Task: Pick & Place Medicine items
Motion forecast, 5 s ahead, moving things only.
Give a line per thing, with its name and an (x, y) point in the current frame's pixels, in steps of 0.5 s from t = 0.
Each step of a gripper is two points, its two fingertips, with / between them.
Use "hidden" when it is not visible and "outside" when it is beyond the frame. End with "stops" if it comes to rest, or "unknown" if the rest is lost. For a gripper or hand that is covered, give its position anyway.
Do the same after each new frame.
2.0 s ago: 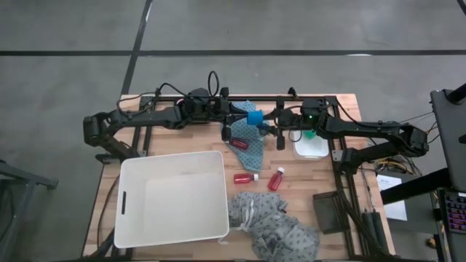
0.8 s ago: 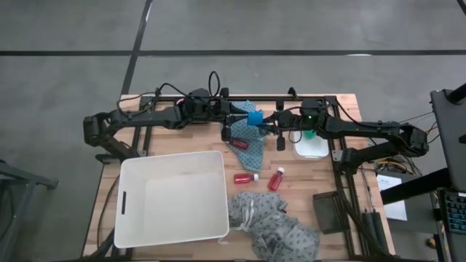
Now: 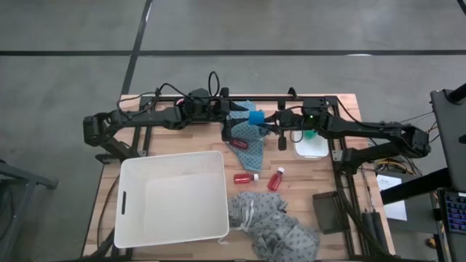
blue bandage roll: (256, 118) (277, 112) hidden hidden hidden hidden hidden hidden hidden hidden hidden
robot's right gripper: (257, 124)/(257, 122) (277, 117)/(278, 116) (299, 125)/(300, 124) (305, 139)/(306, 138) (305, 142)/(307, 141) (305, 142)/(307, 140) (305, 142)/(307, 140) (305, 142)/(307, 140) (305, 142)/(307, 140) (303, 143)/(308, 138) (299, 142)/(304, 136)

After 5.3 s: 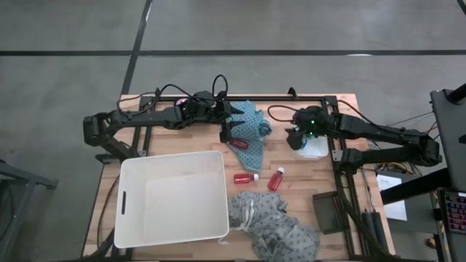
robot's left gripper: (244, 113)/(245, 122) (244, 113)/(245, 122) (243, 114)/(244, 123) (242, 116)/(243, 124) (242, 116)/(243, 124) (224, 121)/(226, 129) (209, 120)/(210, 128) (200, 120)/(202, 128) (202, 121)/(204, 128) (178, 128)/(184, 129) (172, 135)/(179, 133)
robot's right gripper: (284, 129)/(289, 123) (278, 124)/(281, 118) stops

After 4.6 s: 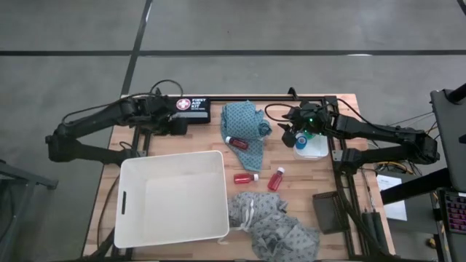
robot's left gripper: (171, 132)/(178, 132) (173, 135)/(179, 133) (173, 142)/(180, 140) (176, 145)/(184, 144) (170, 150)/(184, 149) (177, 154)/(190, 153) (179, 165)/(192, 163) (180, 166)/(193, 164) (178, 166)/(191, 163) (180, 168)/(192, 166) (183, 168)/(189, 167)

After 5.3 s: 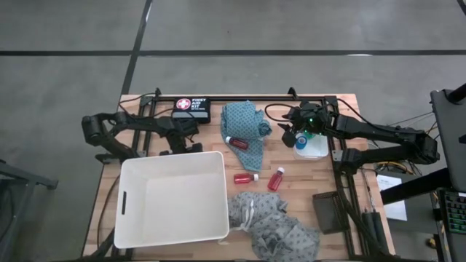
black bandage roll: hidden hidden (189, 125) (208, 119) (229, 114) (244, 121) (248, 125) (248, 127) (249, 128) (248, 129) (245, 132)
robot's left gripper: (183, 167)/(190, 166) (183, 148)/(190, 147) (190, 120)/(196, 119) (215, 106)/(220, 109) (233, 107)/(237, 111) (250, 115)/(252, 121) (255, 122)/(255, 130) (255, 122)/(255, 130) (255, 121)/(255, 130) (254, 124)/(254, 132) (252, 127)/(252, 135)
robot's right gripper: (278, 124)/(281, 117) (278, 124)/(281, 117) (278, 124)/(281, 117) (278, 124)/(281, 117) (278, 124)/(281, 117) (278, 124)/(281, 117) (278, 124)/(281, 117) (278, 124)/(280, 117) (269, 128)/(271, 121) (267, 134)/(268, 127) (267, 134)/(268, 127)

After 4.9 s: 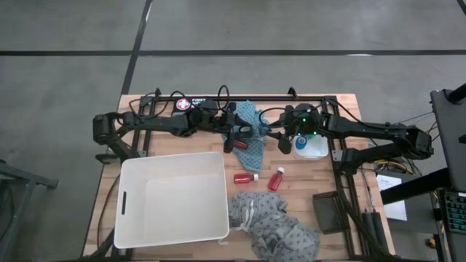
robot's right gripper: (267, 134)/(268, 127) (263, 133)/(264, 125) (263, 137)/(264, 126) (261, 140)/(262, 130) (255, 143)/(255, 134) (249, 139)/(249, 128) (247, 138)/(247, 127) (248, 141)/(246, 130) stops

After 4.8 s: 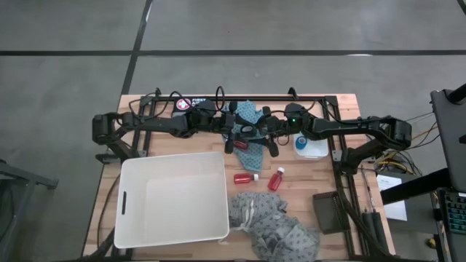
robot's right gripper: (248, 142)/(246, 131) (248, 141)/(246, 130) (248, 143)/(246, 129) (248, 144)/(246, 128) (248, 144)/(246, 129) (248, 142)/(247, 126) (246, 137)/(246, 122) (246, 137)/(245, 121) (246, 137)/(245, 121) (245, 136)/(245, 125) (245, 134)/(245, 126)

